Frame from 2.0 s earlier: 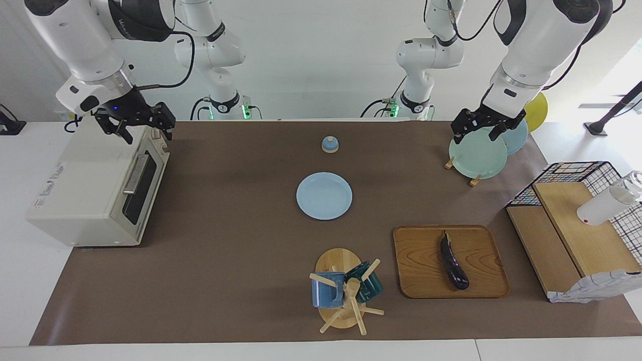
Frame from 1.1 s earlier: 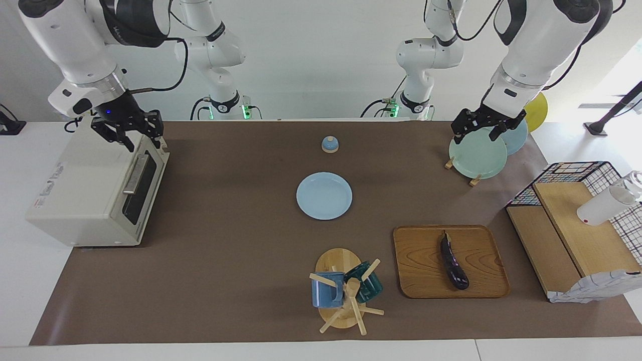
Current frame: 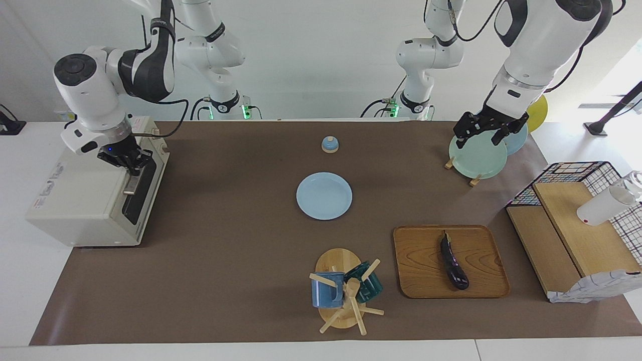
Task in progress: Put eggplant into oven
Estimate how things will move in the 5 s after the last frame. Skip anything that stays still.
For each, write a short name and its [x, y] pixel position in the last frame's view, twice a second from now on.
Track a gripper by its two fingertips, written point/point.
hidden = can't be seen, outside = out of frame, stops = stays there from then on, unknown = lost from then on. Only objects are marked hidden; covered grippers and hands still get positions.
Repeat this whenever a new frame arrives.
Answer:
dark purple eggplant: [453, 263] [453, 263] [453, 263] [453, 263] [453, 263] [454, 262] [454, 261] [424, 215] [348, 196] [334, 196] [328, 198]
oven door with glass window: [143, 189] [147, 190] [163, 196] [168, 198] [175, 203] stops
robot's left gripper: [462, 146]/[494, 142] [461, 157]/[493, 154] [449, 217]/[479, 215] [445, 260]/[474, 260] [440, 263]/[468, 265] [441, 263]/[454, 264] [447, 256]/[457, 257] [410, 204]/[421, 204] [337, 195]/[347, 195] [320, 199]/[329, 199] [317, 199]/[335, 199]
robot's right gripper: [134, 173]/[135, 173] [160, 178]/[161, 178] [190, 194]/[190, 194] [200, 202]/[200, 202] [207, 208]/[207, 208] [227, 205]/[228, 205] [193, 184]/[202, 185] [167, 159]/[195, 161] [151, 140]/[187, 143] stops

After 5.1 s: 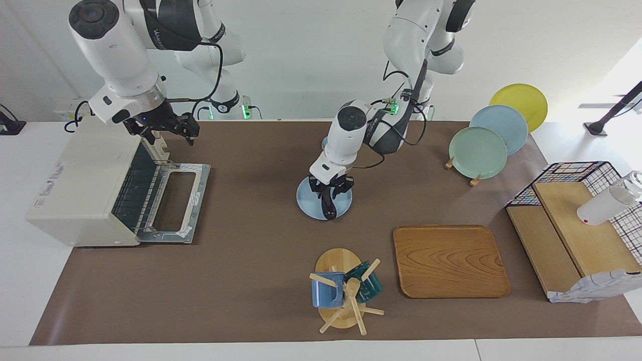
dark purple eggplant: [327, 199] [318, 197] [319, 197] [319, 197] [319, 197] [319, 197] [316, 193] [280, 194] [201, 192] [164, 185] [124, 193]
light blue plate: [324, 196] [324, 196] [324, 196] [324, 196] [324, 196] [324, 196] [321, 193] [287, 194] [213, 192] [176, 185] [134, 191]
robot's left gripper: [317, 198]/[338, 199] [369, 189]/[398, 185] [451, 168]/[482, 166] [451, 137]/[483, 136] [452, 135]/[484, 133] [454, 136]/[486, 134] [454, 137]/[486, 135] [454, 137]/[486, 135] [454, 137]/[486, 135] stops
robot's right gripper: [154, 142]/[190, 143] [178, 149]/[214, 147] [279, 170]/[310, 169] [334, 187]/[362, 187] [338, 196]/[357, 195] [339, 195]/[354, 194] [345, 193]/[348, 193] [319, 189]/[320, 189] [234, 187]/[235, 187] [193, 182]/[194, 182] [160, 188]/[161, 188]

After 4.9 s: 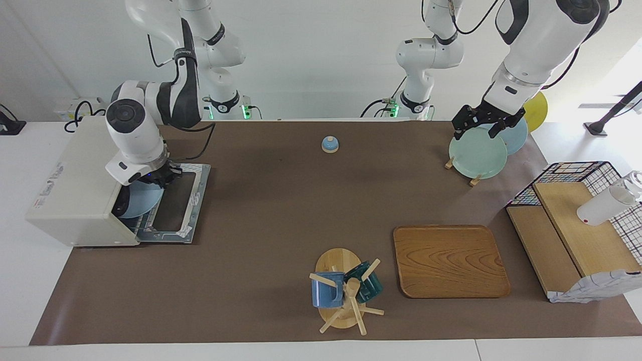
dark purple eggplant: [124, 194] [124, 192] [130, 189] [143, 186] [145, 185] [145, 185] [145, 185] [145, 185] hidden hidden hidden
light blue plate: [134, 192] [136, 190] [139, 188] [141, 188] [141, 188] [141, 188] [141, 188] [138, 187] [126, 187] stops
oven door with glass window: [175, 203] [175, 203] [175, 203] [175, 203] [175, 203] [175, 203] [174, 202] [169, 199] [150, 191] [143, 189] [143, 189]
robot's right gripper: [162, 186]/[163, 186] [164, 186]/[165, 186] [164, 186]/[172, 186] [179, 187]/[186, 187] [215, 203]/[216, 203] [208, 205]/[208, 205] [203, 204]/[203, 204] [187, 194]/[187, 194] [134, 179]/[135, 179] [135, 156]/[136, 156] [137, 144]/[156, 143]

